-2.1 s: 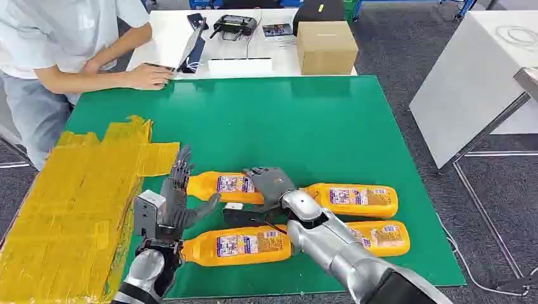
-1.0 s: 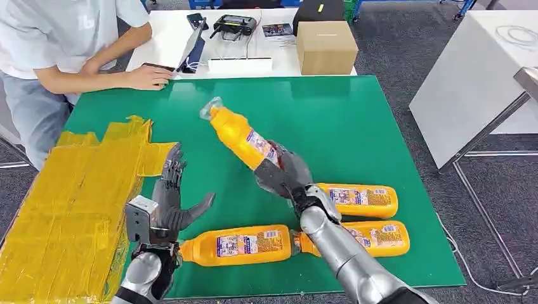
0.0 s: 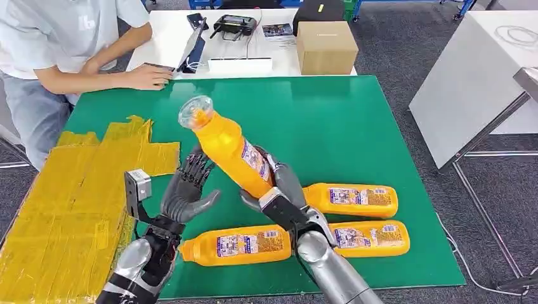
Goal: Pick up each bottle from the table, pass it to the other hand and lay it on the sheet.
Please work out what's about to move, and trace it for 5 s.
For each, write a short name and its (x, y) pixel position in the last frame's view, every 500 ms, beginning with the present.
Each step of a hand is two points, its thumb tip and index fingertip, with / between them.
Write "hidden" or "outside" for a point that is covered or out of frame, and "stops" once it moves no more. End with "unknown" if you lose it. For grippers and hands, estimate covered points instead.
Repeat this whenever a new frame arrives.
orange detergent bottle: (233, 154) (227, 158) (220, 166) (210, 183) (208, 183) (206, 183) (200, 179) (180, 161) (129, 146) (114, 166) (110, 182)
left robot hand: (219, 192)/(202, 147) (220, 190)/(200, 147) (216, 186)/(193, 143) (214, 190)/(202, 136) (214, 189)/(203, 142) (213, 189)/(204, 147) (210, 184)/(200, 148) (196, 163)/(176, 128) (157, 163)/(157, 122) (143, 178)/(149, 146) (139, 187)/(143, 158)
right robot hand: (241, 193)/(256, 148) (239, 197)/(253, 150) (233, 205)/(245, 159) (225, 222)/(233, 175) (224, 222)/(231, 176) (224, 223)/(229, 176) (223, 223)/(229, 173) (223, 220)/(236, 158) (243, 204)/(278, 142) (255, 198)/(306, 137) (256, 195)/(306, 133)

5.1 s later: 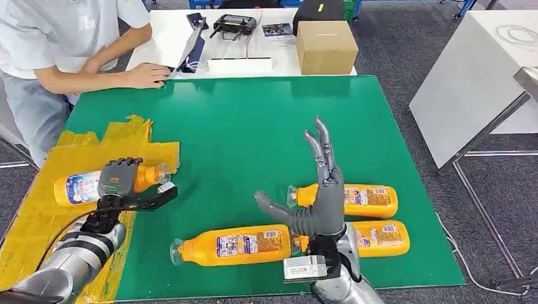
orange detergent bottle: (109, 185) (115, 178) (123, 178) (132, 184) (132, 184) (132, 184) (143, 163) (171, 112) (171, 93) (171, 75) (171, 64)
orange detergent bottle: (235, 246) (235, 246) (235, 246) (235, 246) (235, 246) (235, 246) (234, 245) (234, 243) (232, 239) (231, 236) (229, 233)
left robot hand: (139, 189)/(141, 159) (148, 185)/(140, 149) (158, 181)/(143, 149) (166, 174)/(148, 133) (165, 170)/(134, 124) (171, 170)/(130, 122) (174, 172)/(132, 123) (175, 176)/(134, 130) (178, 179)/(137, 132) (181, 181)/(140, 133) (185, 182)/(144, 134)
right robot hand: (256, 194)/(305, 132) (253, 195)/(300, 132) (250, 195)/(294, 132) (250, 197)/(292, 134) (246, 223)/(257, 167) (252, 264)/(226, 217) (266, 271)/(238, 227) (276, 259)/(245, 220) (271, 254)/(245, 214) (267, 250)/(245, 207) (262, 247)/(243, 202)
human hand on the left: (161, 67)/(170, 72) (161, 67)/(171, 72) (163, 67)/(172, 72) (161, 67)/(170, 72) (161, 67)/(170, 72) (145, 95)/(146, 106) (131, 124)/(122, 147) (156, 92)/(151, 123) (156, 82)/(156, 104) (156, 72)/(161, 85) (156, 66)/(164, 74)

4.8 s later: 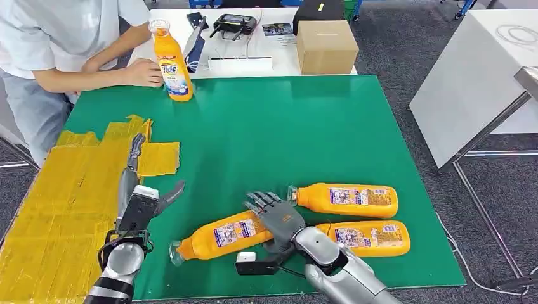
orange detergent bottle: (230, 234) (228, 232) (225, 230) (224, 225) (224, 217) (227, 206) (235, 179) (250, 154) (249, 149) (232, 164) (217, 176)
left robot hand: (183, 182)/(142, 134) (187, 183)/(148, 135) (191, 183)/(153, 135) (194, 183)/(157, 135) (197, 182)/(160, 135) (197, 185)/(159, 137) (195, 186)/(156, 138) (199, 189)/(161, 142) (212, 199)/(195, 151) stops
right robot hand: (264, 248)/(245, 203) (259, 245)/(240, 201) (254, 243)/(235, 198) (250, 239)/(233, 196) (250, 234)/(235, 196) (252, 227)/(239, 189) (252, 205)/(253, 171) (258, 190)/(272, 156) (256, 188)/(272, 150) (244, 200)/(255, 158) (234, 212)/(241, 168)

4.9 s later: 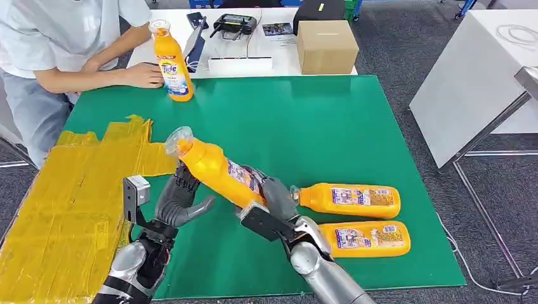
orange detergent bottle: (220, 174) (202, 182) (197, 184) (191, 183) (179, 172) (167, 161) (152, 155) (128, 167) (118, 175) (119, 178) (121, 179)
left robot hand: (214, 197)/(198, 149) (212, 201)/(203, 149) (210, 199)/(205, 155) (207, 196)/(204, 158) (195, 187)/(192, 148) (182, 178)/(180, 139) (168, 172)/(168, 134) (149, 177)/(152, 148) (139, 183)/(143, 155) (152, 181)/(150, 149) (165, 177)/(157, 139)
right robot hand: (237, 211)/(245, 166) (224, 219)/(227, 175) (220, 220)/(223, 177) (218, 220)/(222, 175) (223, 215)/(235, 161) (229, 210)/(248, 147) (235, 205)/(262, 134) (244, 199)/(279, 126) (247, 197)/(282, 124) (246, 198)/(280, 126) (248, 200)/(282, 129)

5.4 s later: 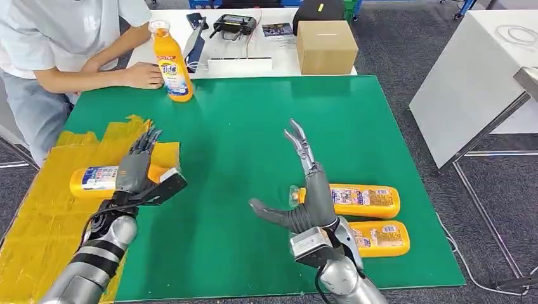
orange detergent bottle: (124, 181) (124, 181) (124, 181) (118, 177) (130, 125) (152, 84) (161, 80) stops
orange detergent bottle: (348, 200) (348, 200) (348, 200) (348, 200) (348, 200) (349, 197) (349, 195) (349, 193) (346, 182) (329, 169) (321, 161)
left robot hand: (175, 173)/(161, 130) (183, 176)/(156, 123) (189, 191)/(159, 132) (194, 191)/(162, 131) (197, 192)/(165, 131) (200, 194)/(170, 133) (204, 195)/(174, 134) (206, 195)/(178, 135) (208, 195)/(180, 136) (215, 199)/(191, 138) (219, 200)/(196, 139)
right robot hand: (250, 202)/(284, 132) (257, 201)/(279, 136) (298, 206)/(302, 153) (312, 212)/(320, 162) (325, 214)/(334, 168) (339, 213)/(344, 169) (350, 212)/(352, 169) (357, 209)/(357, 170) (354, 202)/(359, 169) (340, 193)/(346, 158) (334, 188)/(340, 152)
human hand on the left: (156, 67)/(164, 76) (156, 67)/(164, 76) (131, 68)/(142, 77) (116, 132)/(111, 154) (127, 126)/(136, 146) (149, 99)/(168, 117) (153, 86)/(167, 101) (150, 73)/(157, 82) stops

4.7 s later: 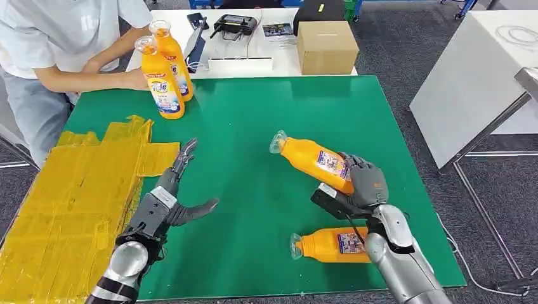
orange detergent bottle: (322, 164) (320, 160) (277, 155) (242, 170) (231, 174) (224, 175) (216, 175) (214, 173) (188, 157) (144, 151) (116, 161)
left robot hand: (218, 201)/(196, 139) (219, 200)/(197, 139) (231, 199)/(220, 137) (233, 194)/(221, 135) (232, 195)/(223, 132) (231, 194)/(227, 134) (230, 191)/(234, 139) (230, 189)/(227, 152) (211, 167)/(198, 134) (167, 168)/(166, 130) (140, 176)/(144, 144)
right robot hand: (335, 190)/(340, 154) (334, 187)/(340, 150) (283, 188)/(298, 147) (251, 204)/(263, 160) (242, 210)/(253, 166) (235, 211)/(246, 167) (227, 212)/(238, 168) (225, 215)/(237, 169) (230, 208)/(249, 149) (252, 195)/(288, 130) (268, 187)/(311, 119)

